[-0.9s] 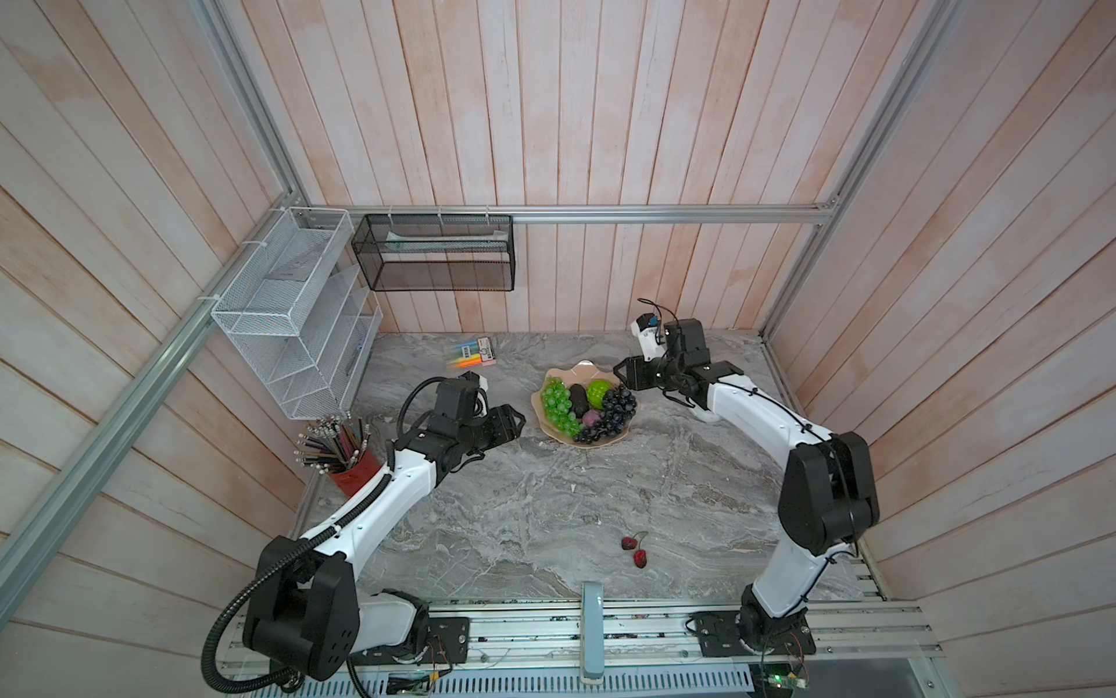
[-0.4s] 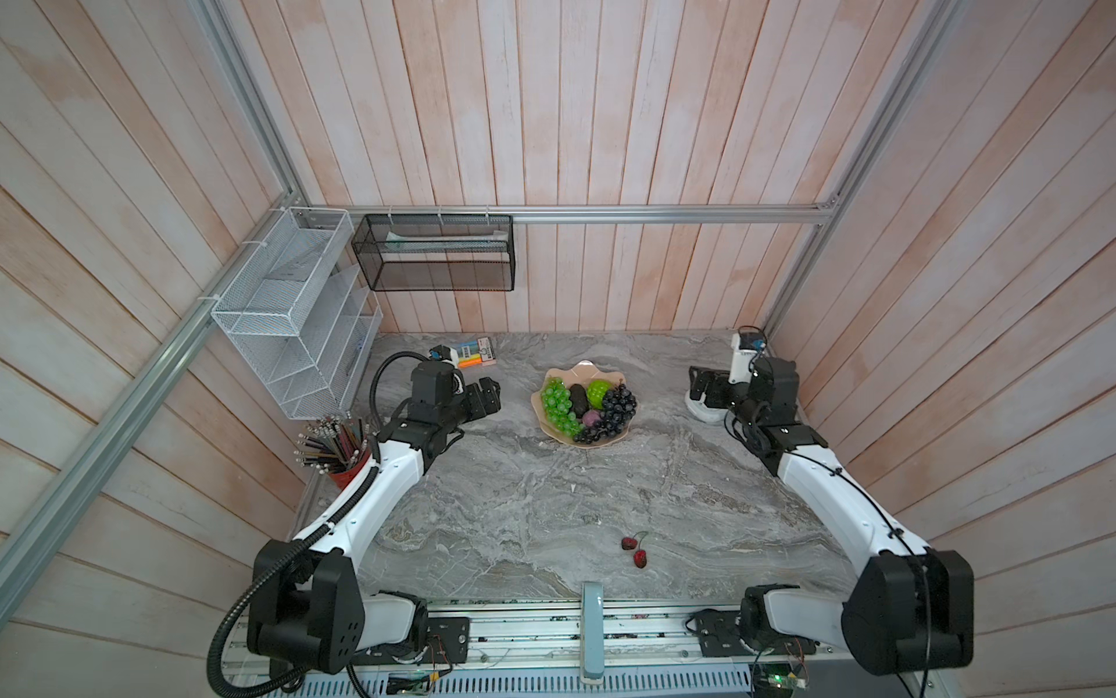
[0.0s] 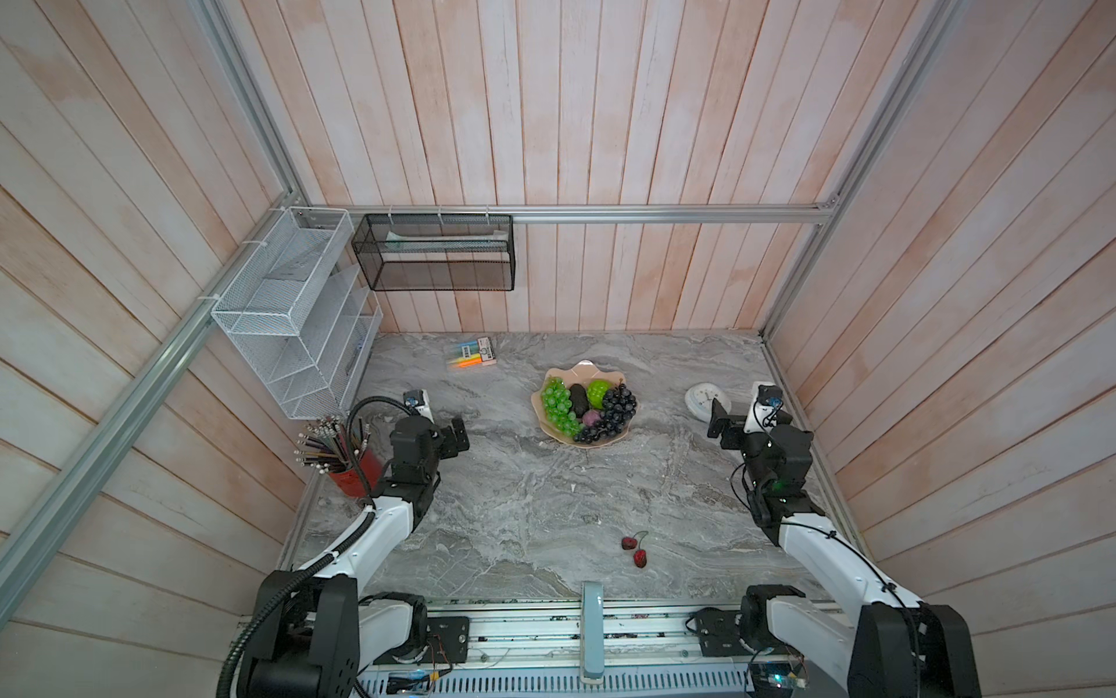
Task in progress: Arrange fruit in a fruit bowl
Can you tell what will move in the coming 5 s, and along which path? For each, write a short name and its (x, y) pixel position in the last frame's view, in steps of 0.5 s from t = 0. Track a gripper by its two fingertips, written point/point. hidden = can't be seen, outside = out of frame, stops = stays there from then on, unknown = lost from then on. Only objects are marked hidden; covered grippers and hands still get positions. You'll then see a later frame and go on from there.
pair of red berries on a stem: (635, 551) (635, 551) (635, 551) (635, 551) (635, 551) (635, 551) (635, 551) (635, 550) (637, 533) (625, 465) (590, 415)
robot's left gripper: (416, 425)/(459, 417) (411, 425)/(454, 421) (403, 427)/(446, 421) (403, 426)/(446, 420) (387, 394)/(431, 382) (426, 422)/(468, 406) stops
robot's right gripper: (716, 401)/(762, 403) (716, 430)/(759, 434) (711, 420)/(753, 423) (710, 421)/(752, 424) (732, 385)/(762, 392) (653, 454)/(676, 458) (633, 525)/(654, 531) (635, 537)/(647, 541) (636, 526)/(636, 527) (635, 452)/(635, 452) (586, 397)/(587, 397)

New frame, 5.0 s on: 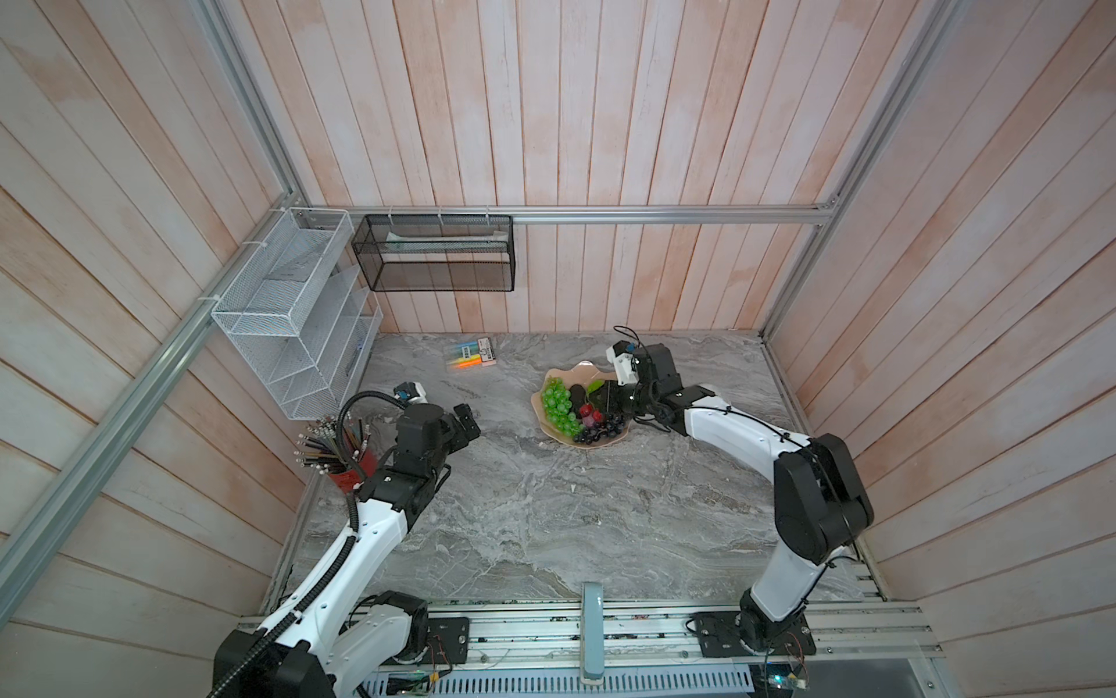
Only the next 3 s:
pair of red berries on a stem: (591, 414) (575, 428) stops
robot's left gripper: (427, 427)/(468, 408) (428, 427)/(468, 408) (430, 431)/(470, 413) (432, 421)/(472, 405) (408, 432)/(451, 423) stops
robot's right gripper: (589, 397)/(590, 397) (570, 412)/(571, 412) (572, 409)/(581, 408) (646, 376)/(672, 377) (722, 418)/(769, 424) (720, 428)/(764, 434) (710, 422)/(752, 426)

